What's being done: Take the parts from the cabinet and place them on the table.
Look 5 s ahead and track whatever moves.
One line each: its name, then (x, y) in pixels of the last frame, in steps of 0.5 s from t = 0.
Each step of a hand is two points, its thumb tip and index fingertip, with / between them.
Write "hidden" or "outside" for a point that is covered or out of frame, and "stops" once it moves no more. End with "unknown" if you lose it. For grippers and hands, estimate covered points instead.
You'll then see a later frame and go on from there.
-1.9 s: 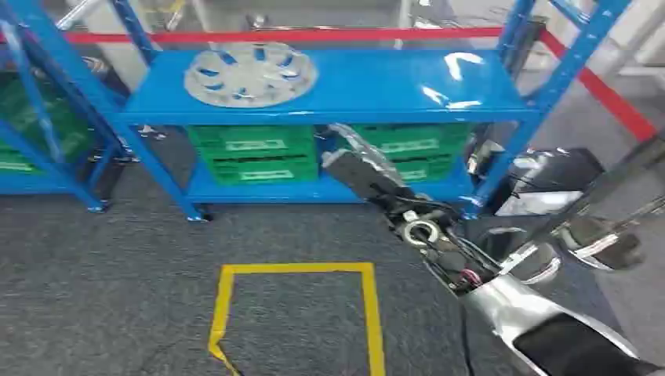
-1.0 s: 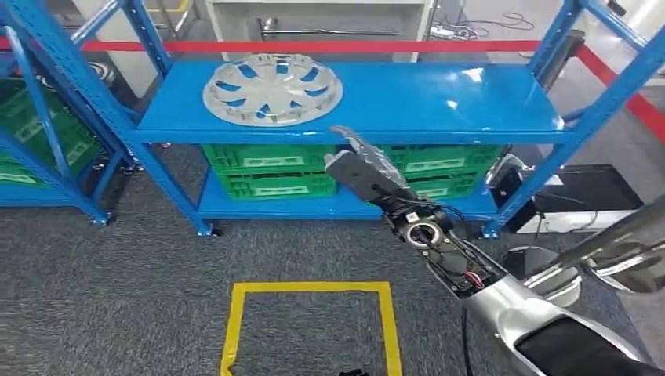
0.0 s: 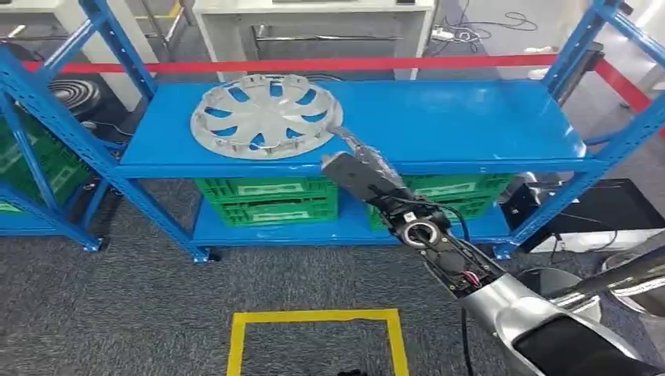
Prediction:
grey wheel cover: (266, 116) (252, 132) (249, 150) (222, 167) (239, 172) (237, 173) stops
right robot hand: (331, 168)/(328, 128) (330, 169)/(325, 128) (323, 168)/(318, 127) (317, 169)/(313, 128) (308, 177)/(298, 135) (294, 182)/(282, 139) (284, 187)/(272, 144) (288, 194)/(288, 151) (291, 199)/(299, 160) (287, 203)/(296, 169) (280, 206)/(279, 172)

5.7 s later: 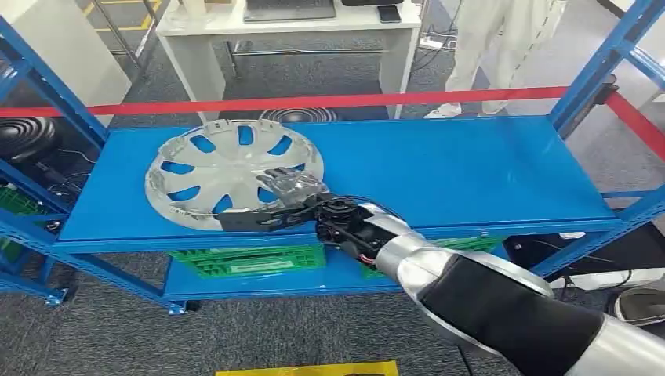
grey wheel cover: (234, 175) (234, 175) (234, 175) (234, 175) (238, 178) (248, 186) (265, 186) (284, 180) (296, 165) (288, 145) (280, 124)
right robot hand: (270, 211)/(257, 177) (266, 211)/(257, 177) (264, 216)/(254, 182) (268, 225)/(255, 191) (272, 230)/(262, 201) (272, 235)/(273, 213) (274, 235)/(274, 216) (280, 232)/(282, 213) (286, 218)/(289, 197) (284, 197)/(283, 176) (282, 177)/(277, 154)

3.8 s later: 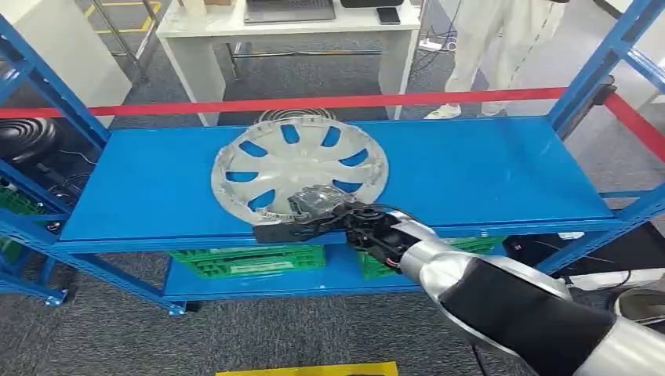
grey wheel cover: (299, 173) (291, 153) (283, 133) (275, 112) (190, 142) (105, 173) (80, 206) (86, 217) (100, 214) (109, 210) (98, 214)
right robot hand: (287, 226)/(291, 206) (285, 206)/(285, 184) (283, 185)/(279, 163) (281, 164)/(273, 141) (239, 193)/(236, 168) (198, 223)/(199, 194) (183, 258)/(186, 227) (195, 271)/(199, 238) (209, 270)/(213, 238) stops

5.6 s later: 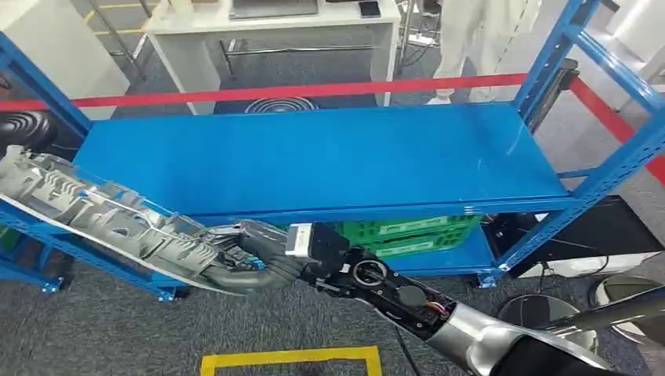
grey wheel cover: (99, 218) (95, 223) (89, 228) (82, 230) (85, 227) (83, 227) (81, 235) (77, 245) (72, 254) (74, 261) (63, 262)
right robot hand: (204, 272)/(206, 239) (206, 275)/(209, 242) (206, 278)/(209, 245) (201, 280)/(202, 247) (205, 280)/(207, 247) (203, 280)/(205, 246) (199, 283)/(201, 249) (194, 286)/(196, 252) (188, 294)/(188, 257) (192, 297)/(189, 258) (182, 300)/(178, 258)

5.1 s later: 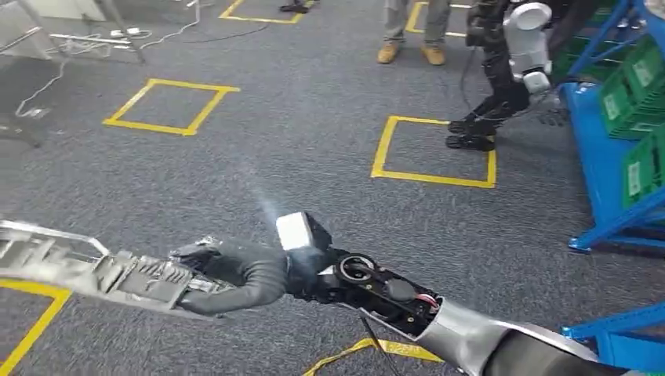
grey wheel cover: (60, 262) (57, 211) (77, 178) (86, 157) (84, 154) (85, 152) (85, 163) (84, 175) (85, 182) (86, 190) (87, 196)
right robot hand: (179, 301)/(175, 258) (175, 252)/(173, 211) (178, 232)/(182, 194) (187, 220)/(197, 183) (186, 219)/(196, 181) (188, 218)/(199, 181) (188, 225)/(197, 188) (184, 232)/(193, 195) (185, 236)/(193, 199) (186, 241)/(193, 203) (183, 243)/(190, 206)

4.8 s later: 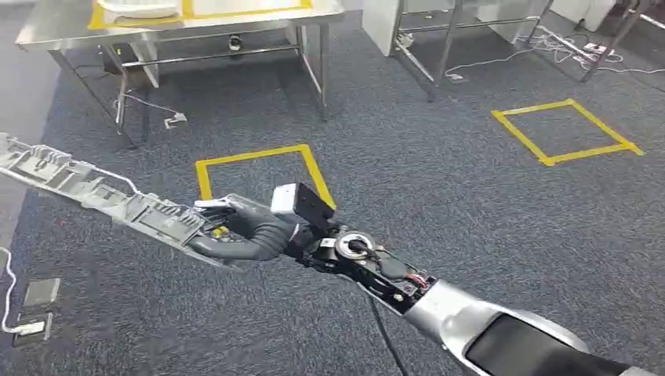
grey wheel cover: (91, 195) (81, 197) (85, 193) (89, 190) (90, 192) (91, 195) (93, 196) (99, 191) (105, 185) (109, 186) (123, 187)
right robot hand: (188, 243)/(195, 206) (176, 244)/(182, 207) (179, 244)/(185, 206) (182, 243)/(188, 206) (183, 243)/(189, 206) (185, 244)/(190, 206) (186, 243)/(192, 206) (187, 238)/(194, 201) (188, 233)/(196, 197) (189, 233)/(197, 198) (201, 234)/(211, 199)

